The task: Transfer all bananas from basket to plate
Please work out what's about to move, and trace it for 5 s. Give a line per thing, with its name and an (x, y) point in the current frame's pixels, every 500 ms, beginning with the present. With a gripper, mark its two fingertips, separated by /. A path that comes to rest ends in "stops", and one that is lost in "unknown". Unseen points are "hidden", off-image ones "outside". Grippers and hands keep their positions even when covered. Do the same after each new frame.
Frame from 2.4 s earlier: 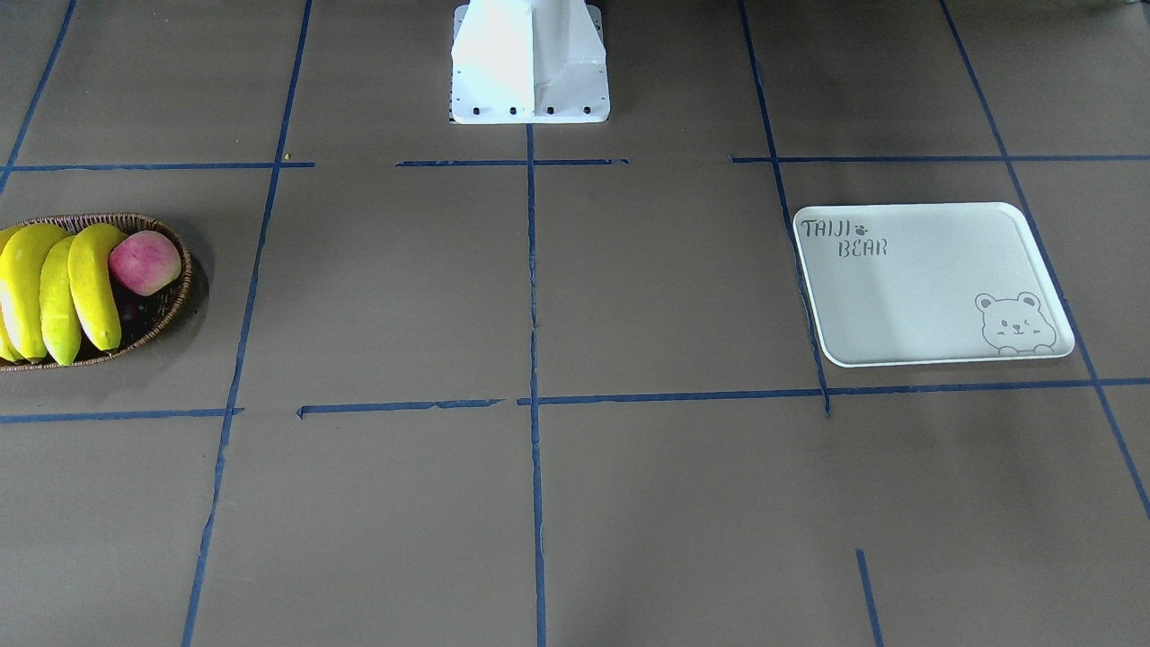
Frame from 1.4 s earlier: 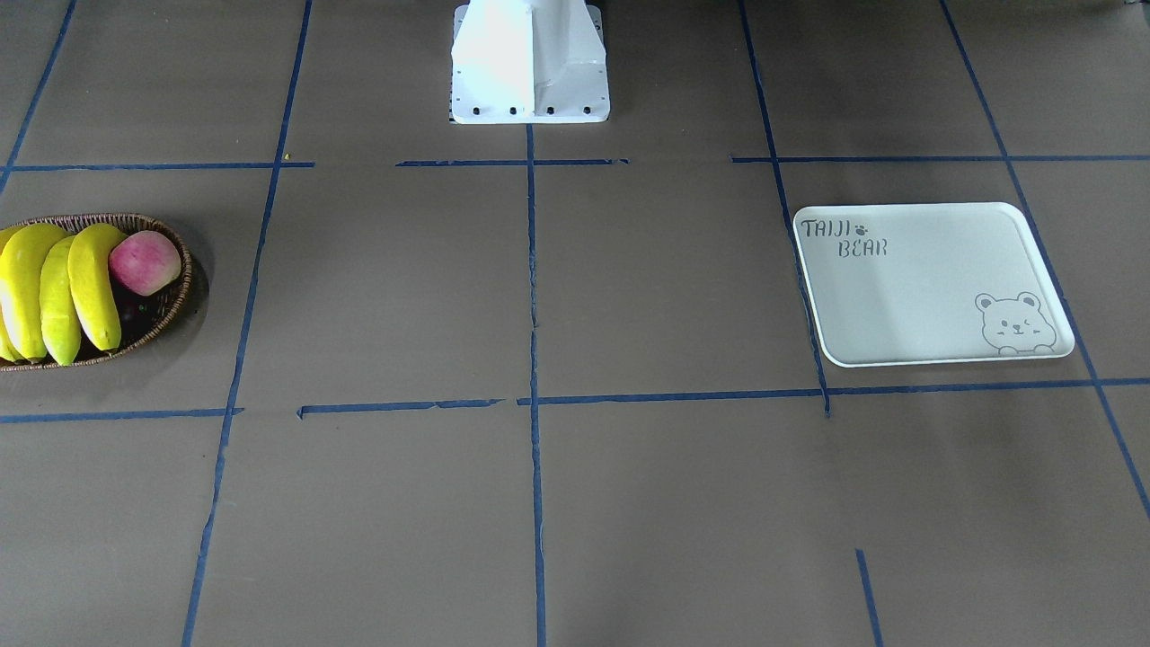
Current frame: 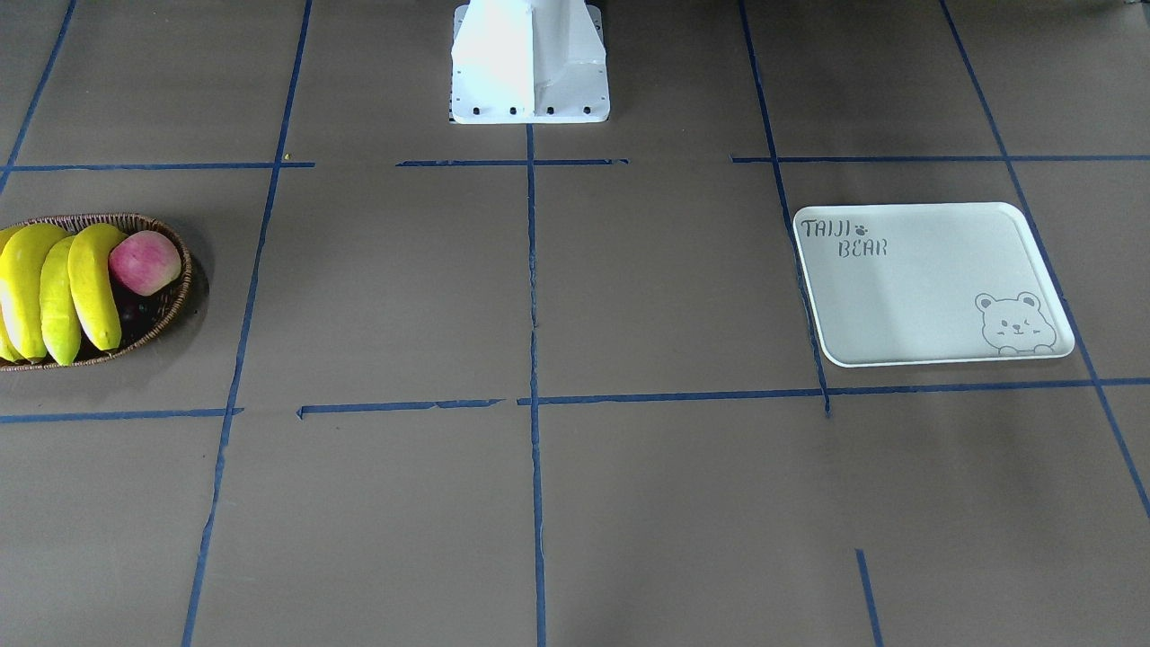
robot's right gripper: outside outside outside outside outside (56, 221)/outside (99, 224)/(40, 237) (114, 240)/(60, 251) (112, 246)/(59, 256) stops

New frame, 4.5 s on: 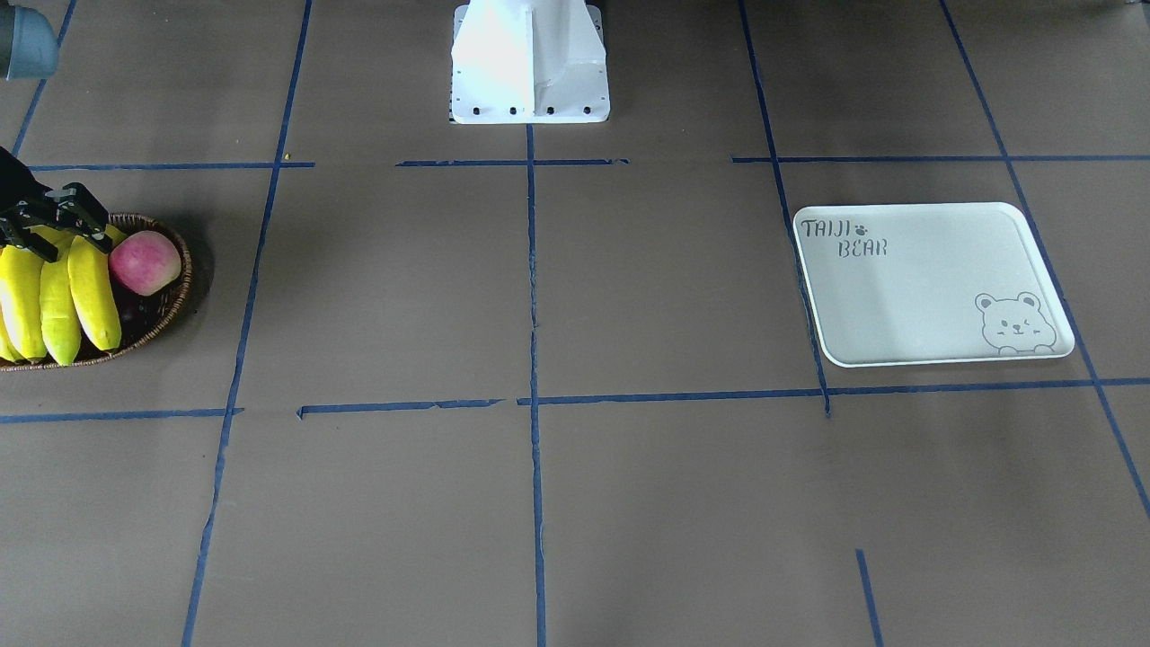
yellow banana: (93, 284) (95, 284) (88, 274) (67, 244) (59, 214) (201, 193) (343, 171) (460, 148) (507, 125) (521, 117) (535, 110)
robot's left gripper: outside outside outside outside outside outside outside/(1131, 208) (1025, 243)/(987, 230) (838, 232)/(808, 226) (665, 155)/(634, 142) (579, 140)/(540, 128)
robot's right gripper: (109, 248)/(58, 257) (109, 249)/(61, 258) (100, 253)/(74, 258) (90, 242)/(65, 247) (50, 179)/(25, 188) (110, 159)/(88, 171) (330, 127)/(309, 141) (459, 105)/(438, 119) (506, 79)/(486, 95) (525, 68)/(505, 85) (529, 64)/(509, 81)

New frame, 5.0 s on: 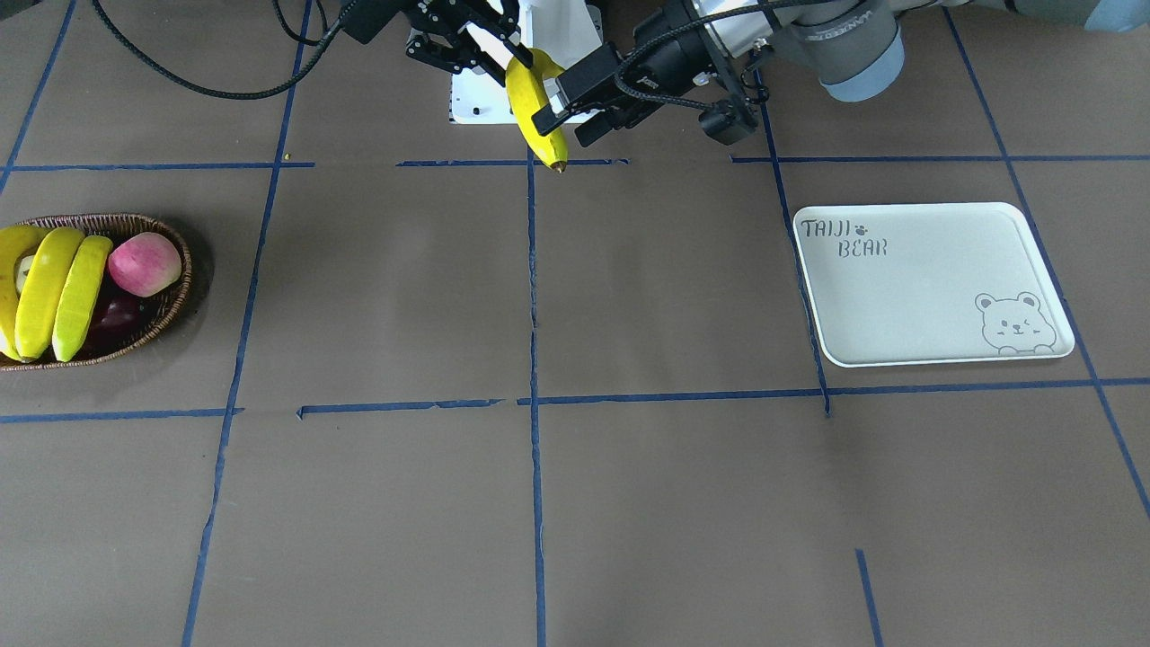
yellow banana: (535, 110) (537, 110) (548, 122) (583, 162) (617, 201) (783, 230) (962, 255) (1010, 268) (1020, 279) (1017, 289) (1018, 296)
robot's left gripper: (575, 140)/(536, 128) (546, 133)/(506, 120) (529, 127)/(511, 121) (533, 135)/(518, 130) (605, 216)/(587, 215) (774, 276)/(756, 279) (973, 280)/(956, 285) (1026, 293)/(1009, 300) (1029, 301)/(1012, 308) (1028, 304)/(1011, 310) (1044, 299)/(1000, 315)
robot's right gripper: (529, 64)/(509, 81) (532, 62)/(512, 79) (532, 61)/(511, 79) (541, 29)/(487, 78) (533, 5)/(478, 60) (494, 26)/(438, 75) (397, 105)/(331, 133) (367, 124)/(296, 148) stops

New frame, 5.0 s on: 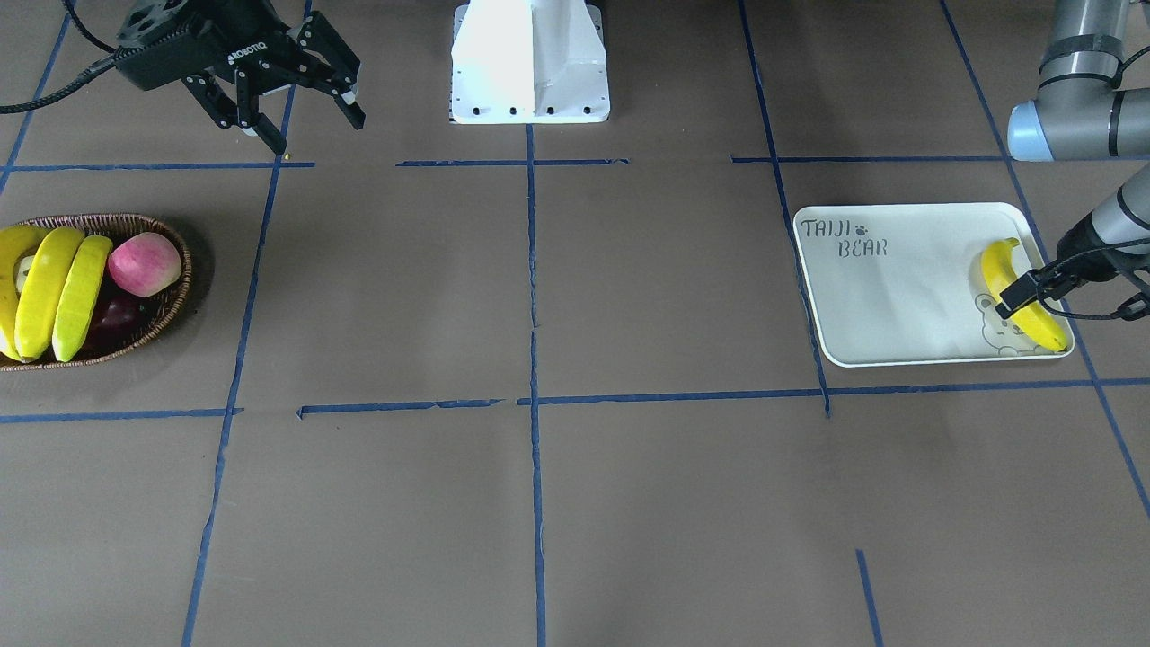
robot's left gripper: (1044, 299)/(999, 315) (1005, 294)/(959, 307) (948, 279)/(904, 289) (860, 269)/(817, 281) (823, 269)/(780, 283) (815, 268)/(772, 281) stops
robot's right gripper: (359, 126)/(287, 150) (293, 152)/(219, 172) (166, 172)/(87, 187) (110, 187)/(29, 201) (87, 211)/(10, 222) (73, 230)/(12, 238) (80, 247)/(21, 255) (78, 249)/(19, 257) stops

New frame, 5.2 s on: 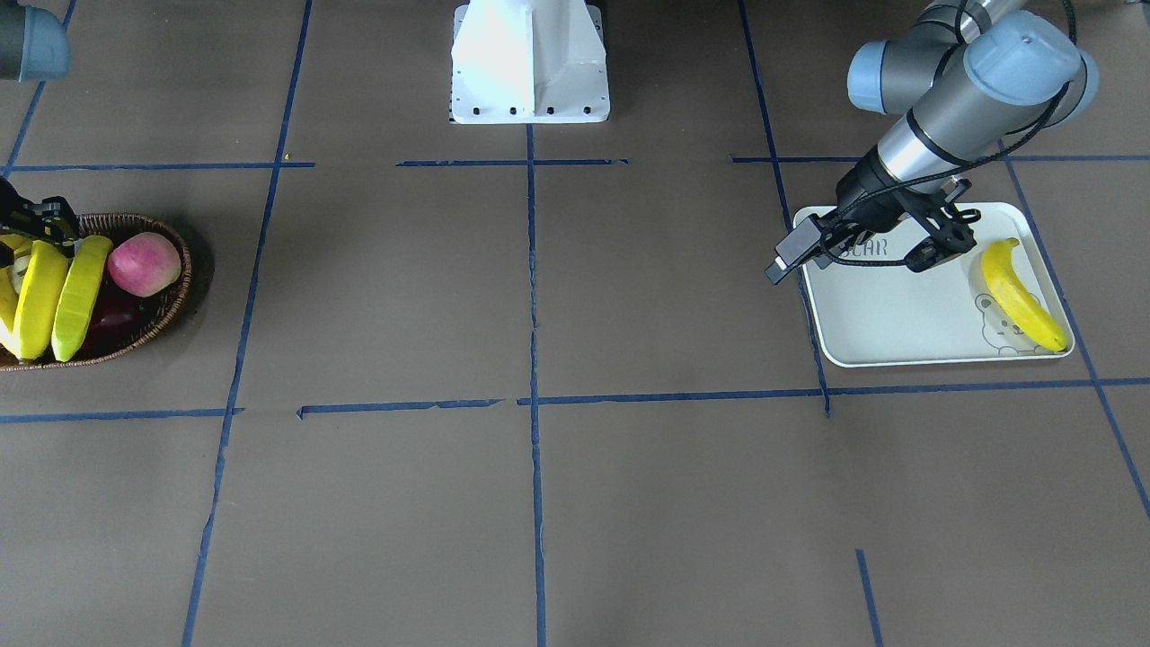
yellow banana: (40, 291) (21, 273) (9, 254) (135, 227) (261, 199) (387, 172) (440, 140) (490, 108) (504, 101) stops
robot's left gripper: (813, 266)/(770, 280) (813, 267)/(770, 280) (812, 267)/(769, 280) (787, 266)/(744, 278) (731, 246)/(689, 257) (672, 186)/(630, 190) (606, 168)/(558, 167) (550, 151)/(496, 146) (529, 127)/(474, 118) (522, 122)/(473, 113) (503, 116)/(479, 112)
robot's right gripper: (69, 251)/(14, 258) (63, 255)/(28, 260) (23, 228)/outside (84, 188)/(50, 197) (250, 158)/(226, 176) (407, 117)/(391, 141) (494, 57)/(481, 86) (510, 43)/(497, 73) stops

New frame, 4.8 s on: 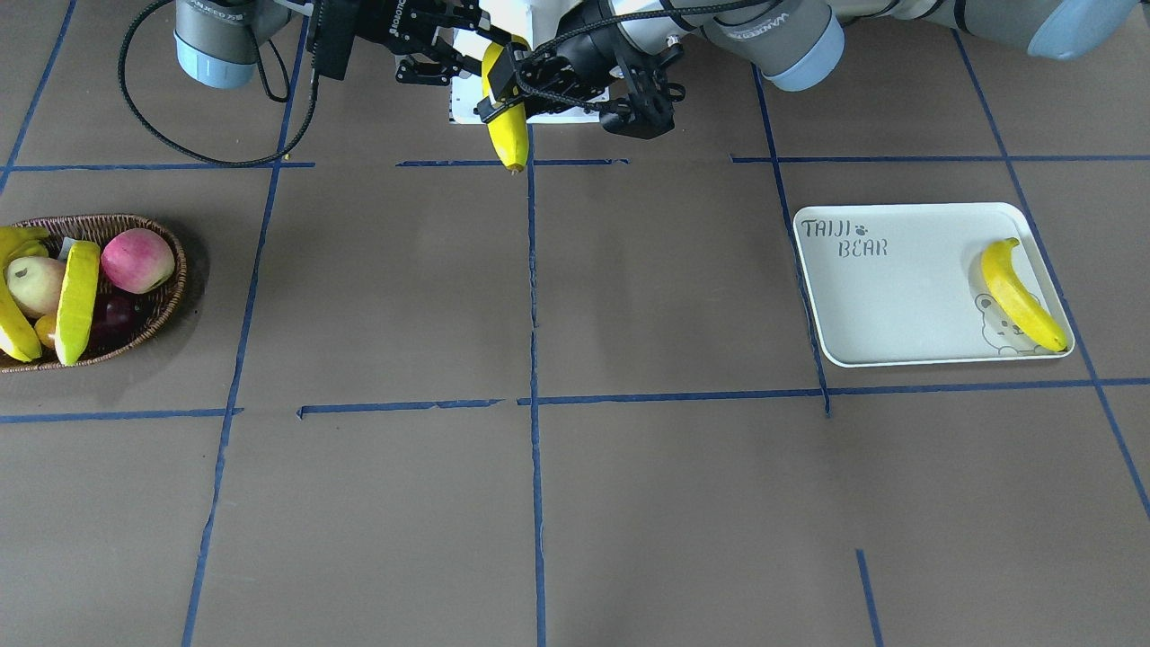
yellow banana: (505, 106) (510, 106) (592, 142) (726, 201) (853, 255) (908, 256) (957, 259) (963, 272) stops
robot's left gripper: (506, 119)/(478, 114) (505, 117)/(483, 113) (549, 165)/(529, 164) (695, 256)/(678, 260) (870, 273)/(852, 278) (941, 263)/(923, 270) (967, 275)/(949, 282) (975, 280)/(954, 287) (1002, 278)/(951, 297) (971, 254)/(920, 272) (906, 233)/(859, 254)
robot's right gripper: (510, 44)/(497, 74) (506, 31)/(483, 85) (493, 25)/(465, 91) (419, 99)/(378, 150) (272, 196)/(209, 227) (174, 225)/(101, 251) (140, 230)/(65, 255) (136, 231)/(61, 255) (128, 235)/(52, 258) (59, 243)/outside outside

